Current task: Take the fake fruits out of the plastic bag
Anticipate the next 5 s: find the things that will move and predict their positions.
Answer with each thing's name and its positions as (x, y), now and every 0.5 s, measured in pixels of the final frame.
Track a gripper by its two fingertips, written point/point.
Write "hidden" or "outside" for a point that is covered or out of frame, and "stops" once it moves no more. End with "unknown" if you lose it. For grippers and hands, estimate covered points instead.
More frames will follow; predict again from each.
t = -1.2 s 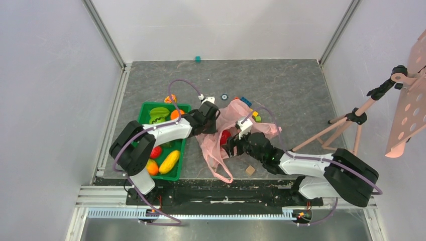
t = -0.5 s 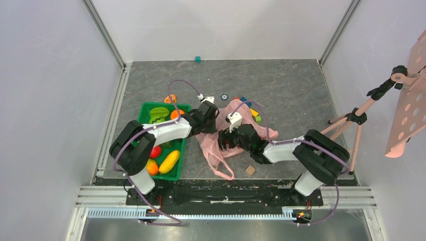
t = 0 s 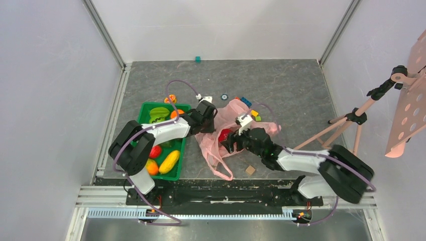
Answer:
round dark red fake fruit: (226, 136) (229, 145) (213, 151) (175, 134) (164, 124) (165, 121) (166, 124) hidden hidden hidden (166, 124)
pink plastic bag: (230, 132) (230, 132) (230, 132) (230, 132) (230, 132) (230, 132) (230, 132) (230, 132) (230, 132) (233, 121) (238, 103)
small green striped fake watermelon: (157, 124) (157, 124) hidden (157, 124) (154, 124) (150, 123) (150, 123) (149, 123) (149, 122) (148, 122) hidden
robot's left gripper: (213, 129)/(213, 129) (205, 120)/(217, 120) (175, 110)/(193, 109) (121, 114)/(140, 110) (119, 117)/(140, 113) (122, 118)/(142, 115) (122, 119)/(144, 115) (160, 115)/(181, 114) (198, 119)/(216, 117) (215, 121)/(215, 121) (226, 80)/(226, 80)
robot's right gripper: (222, 141)/(232, 134) (229, 154)/(236, 143) (212, 163)/(217, 149) (169, 139)/(174, 126) (160, 129)/(168, 118) (162, 125)/(170, 115) (167, 126)/(177, 111) (218, 110)/(237, 103) (253, 121)/(273, 118) (259, 125)/(279, 123) (274, 121)/(294, 122)

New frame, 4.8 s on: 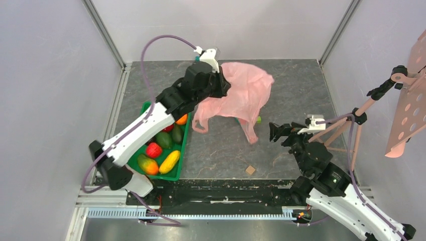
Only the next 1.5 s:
pink plastic bag: (236, 95) (241, 121) (241, 127) (241, 127)
robot's left gripper: (230, 86)/(230, 86) (216, 100)/(230, 101) (191, 100)/(211, 101) (160, 126)/(180, 126)
robot's right gripper: (269, 122)/(290, 122) (272, 122)/(293, 123) (266, 127)/(287, 125) (257, 134)/(277, 129)

